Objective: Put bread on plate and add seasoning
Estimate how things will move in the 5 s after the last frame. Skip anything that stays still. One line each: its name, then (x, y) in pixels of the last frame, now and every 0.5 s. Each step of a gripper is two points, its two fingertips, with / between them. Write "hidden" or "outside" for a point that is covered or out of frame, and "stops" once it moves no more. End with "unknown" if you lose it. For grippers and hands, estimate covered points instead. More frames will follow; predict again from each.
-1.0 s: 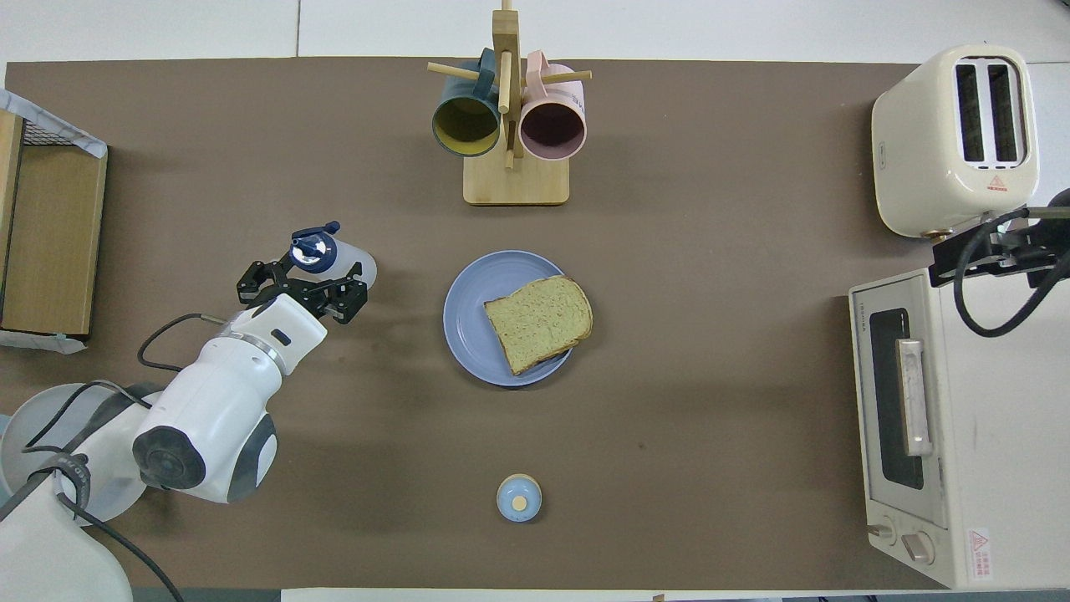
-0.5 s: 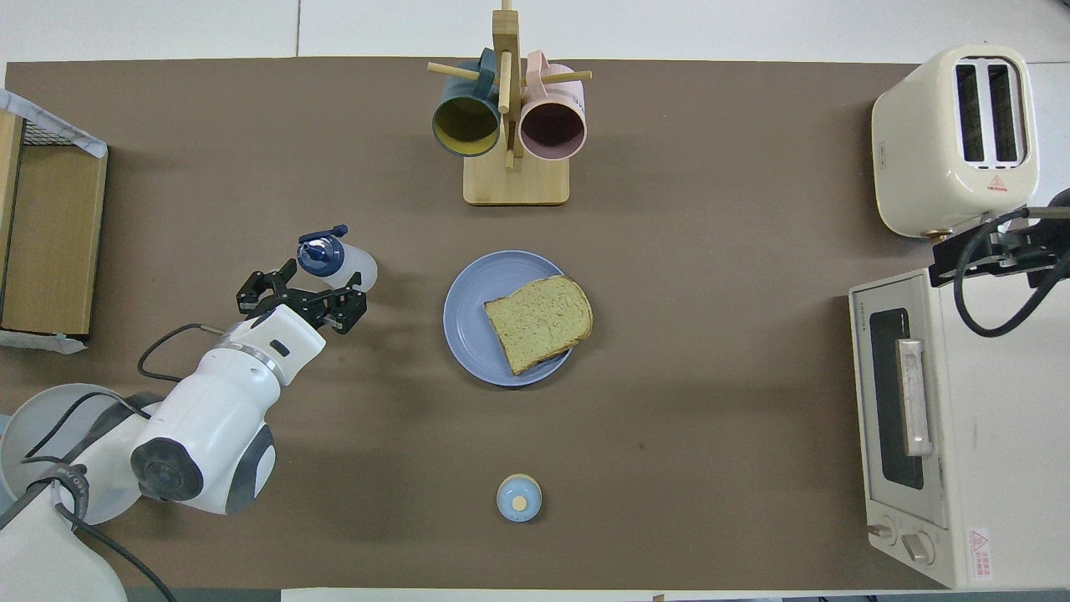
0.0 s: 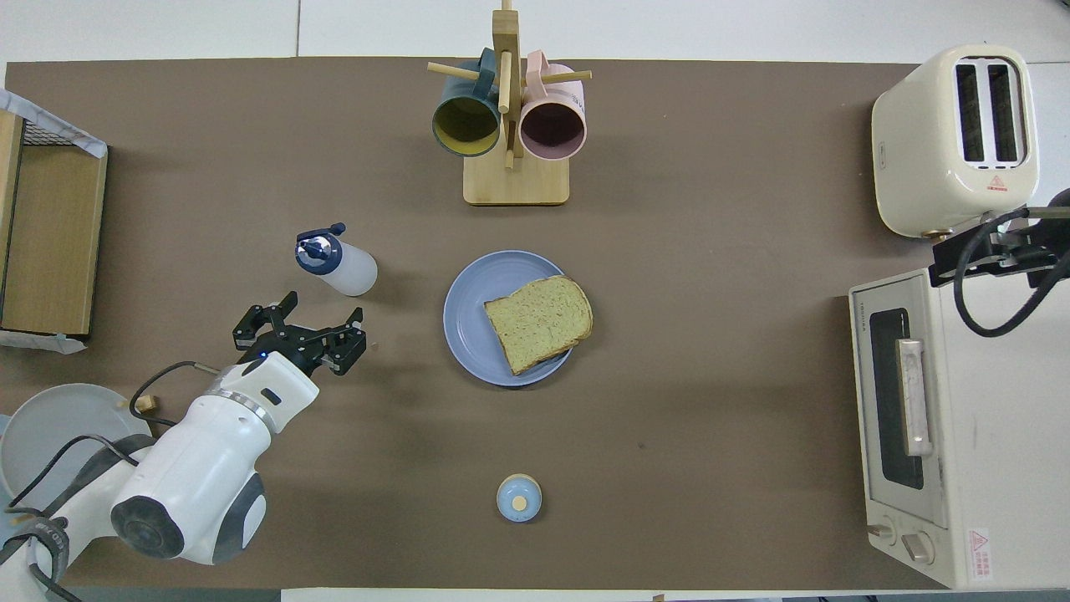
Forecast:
robot's left gripper: (354, 307)/(294, 293) (432, 343)/(375, 323) (465, 325)/(405, 306) (449, 287)/(380, 272) (388, 266)/(310, 256) (237, 256)/(149, 246) (159, 272)/(70, 270) (131, 281)/(33, 281) (140, 290)/(45, 292) (151, 287)/(60, 290) (148, 290)/(57, 292)
robot's right gripper: (1030, 277)/(937, 276) (1030, 277)/(937, 276) (1030, 277)/(937, 276) (1030, 277)/(937, 276) (1030, 277)/(937, 276) (1030, 277)/(937, 276) (1001, 271)/(909, 276) (900, 251)/(818, 258) (876, 265)/(796, 273) (977, 291)/(883, 299) (1002, 278)/(909, 285)

